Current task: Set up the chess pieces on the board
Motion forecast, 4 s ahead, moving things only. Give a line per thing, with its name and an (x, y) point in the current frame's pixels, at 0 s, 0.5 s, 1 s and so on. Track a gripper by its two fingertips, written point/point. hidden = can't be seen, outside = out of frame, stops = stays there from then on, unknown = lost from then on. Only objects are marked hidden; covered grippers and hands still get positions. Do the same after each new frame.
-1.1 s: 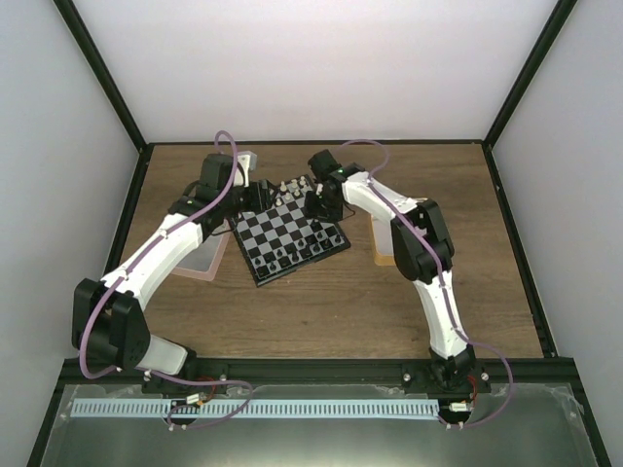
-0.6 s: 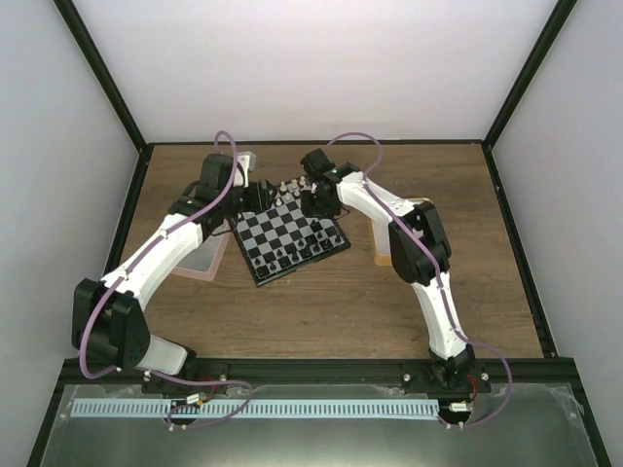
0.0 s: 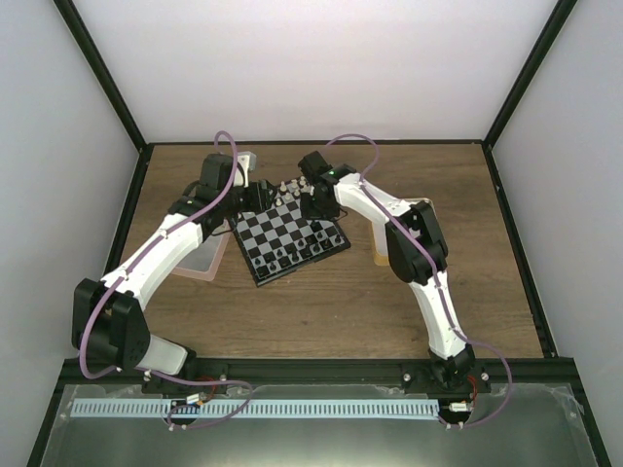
robot's left gripper: (257, 191)/(276, 190) (257, 191)/(276, 190) (257, 191)/(275, 190) (256, 191)/(275, 190) (257, 191)/(275, 190) (255, 192)/(274, 191) (225, 195)/(257, 193) (172, 219)/(209, 218) (138, 229)/(178, 225)
robot's right gripper: (308, 217)/(314, 217) (312, 221)/(314, 221) (323, 218)/(325, 218) (329, 228)/(331, 228) (328, 226)/(331, 226) (324, 223)/(334, 223) (350, 207)/(370, 212) (391, 219)/(429, 226) (449, 219)/(487, 232)

